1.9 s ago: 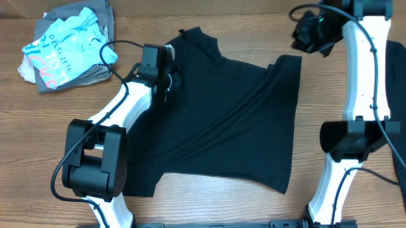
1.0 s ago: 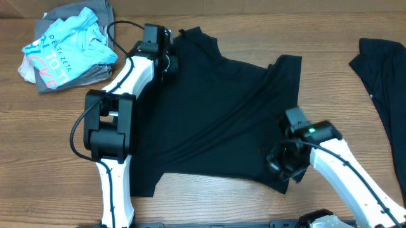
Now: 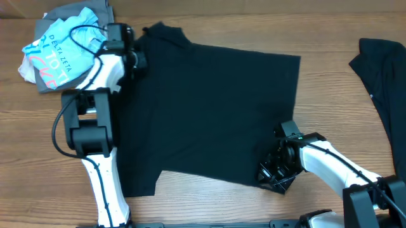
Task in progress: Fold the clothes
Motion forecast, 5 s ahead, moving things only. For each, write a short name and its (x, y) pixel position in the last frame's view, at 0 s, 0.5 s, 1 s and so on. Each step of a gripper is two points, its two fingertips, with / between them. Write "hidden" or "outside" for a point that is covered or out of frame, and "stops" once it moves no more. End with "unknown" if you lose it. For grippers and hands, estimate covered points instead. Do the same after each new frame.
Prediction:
robot's left gripper: (138, 61)/(138, 61) (125, 63)/(135, 60) (125, 63)/(137, 59) (130, 70)/(132, 69) (138, 84)/(138, 84) (134, 109)/(134, 109) (147, 153)/(147, 153) (144, 166)/(144, 166) (143, 178)/(143, 177) (144, 182)/(146, 181) (144, 184)/(145, 184)
robot's right gripper: (258, 182)/(261, 185) (264, 177)/(267, 179) (286, 159)/(290, 164) (278, 94)/(284, 98) (272, 63)/(272, 63) (280, 58)/(280, 58) (274, 54)/(274, 54) (268, 62)/(268, 62) (280, 62)/(280, 62) (294, 62)/(294, 62) (303, 66)/(305, 67)

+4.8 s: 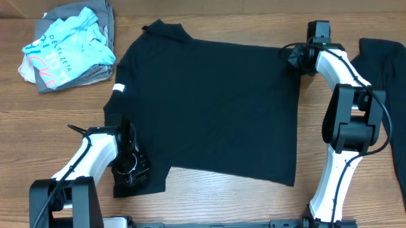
robot's left gripper: (144, 182)/(146, 181) (141, 178)/(143, 177) (124, 178)/(152, 164) (114, 154)/(145, 139) (105, 155)/(136, 138) (97, 168)/(124, 150) (112, 172)/(135, 155) (108, 173)/(130, 158) (117, 174)/(123, 170) stops
robot's right gripper: (297, 63)/(298, 64) (308, 46)/(322, 56) (300, 23)/(324, 46) (315, 63)/(345, 87) (292, 163)/(320, 185) (284, 169)/(311, 189) (283, 169)/(310, 189) (283, 171)/(310, 191) (292, 169)/(315, 197) (290, 163)/(310, 192) (286, 169)/(305, 197)

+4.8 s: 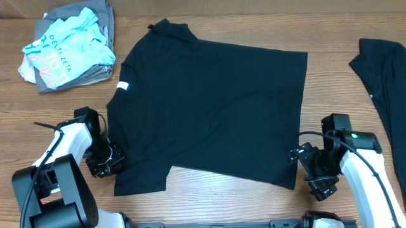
black T-shirt: (204, 109) (204, 109) (204, 109) (204, 108) (204, 103) (205, 97) (206, 91) (207, 87) stops
robot's left gripper: (119, 172)/(121, 171) (119, 172)/(121, 171) (121, 171)/(121, 171) (125, 179)/(125, 179) (124, 173)/(124, 173) (115, 143)/(116, 143) (112, 117)/(112, 117) (125, 97)/(125, 97) (122, 99)/(122, 99) (118, 94)/(121, 92) (103, 91)/(124, 79)
robot's right gripper: (289, 166)/(310, 194) (280, 173)/(295, 199) (281, 178)/(290, 193) (286, 184)/(286, 184) (291, 180)/(291, 180) (294, 157)/(294, 158) (293, 142)/(293, 142) (293, 125)/(293, 126) (294, 120)/(295, 121) (291, 109)/(296, 121) (290, 87)/(305, 112)

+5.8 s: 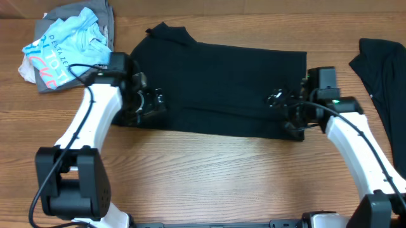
robot's left gripper: (141, 118)/(166, 107) (140, 119)/(163, 109) (119, 117)/(141, 108) (123, 120)/(144, 112) (130, 116)/(139, 113) (137, 102)/(137, 102) (137, 82)/(137, 82) (140, 67)/(146, 64) (129, 86)/(151, 71) (152, 98)/(164, 91) (152, 104)/(163, 96)
robot's right gripper: (263, 101)/(283, 122) (251, 98)/(271, 116) (251, 94)/(271, 112) (252, 94)/(272, 112) (253, 94)/(273, 111) stops

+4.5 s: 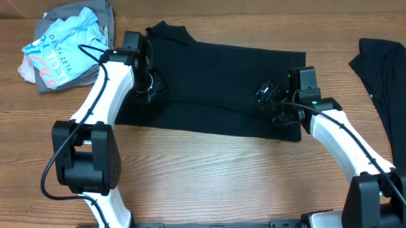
robot's left gripper: (153, 97)/(164, 91) (152, 105)/(163, 98) (156, 103)/(162, 99) (160, 92)/(161, 92) (164, 73)/(166, 71) (155, 81)/(176, 65) (155, 51)/(180, 40) (138, 86)/(164, 72) (146, 86)/(167, 71) (155, 80)/(164, 72) (161, 65)/(161, 65)

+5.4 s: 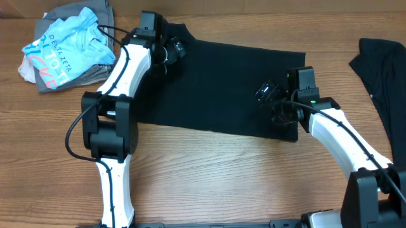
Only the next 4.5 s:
robot's left gripper: (161, 68)/(182, 52) (141, 69)/(165, 55) (142, 98)/(142, 98) (145, 116)/(146, 116) (137, 120)/(137, 120) (137, 133)/(137, 133) (141, 157)/(141, 157) (143, 164)/(143, 164) (132, 110)/(132, 110) (125, 99)/(125, 99)
robot's right gripper: (255, 93)/(275, 111) (256, 96)/(276, 113) (274, 122)/(274, 122) (282, 124)/(282, 124) (280, 130)/(280, 130) (282, 140)/(282, 140) (284, 149)/(284, 149) (296, 155)/(296, 155) stops

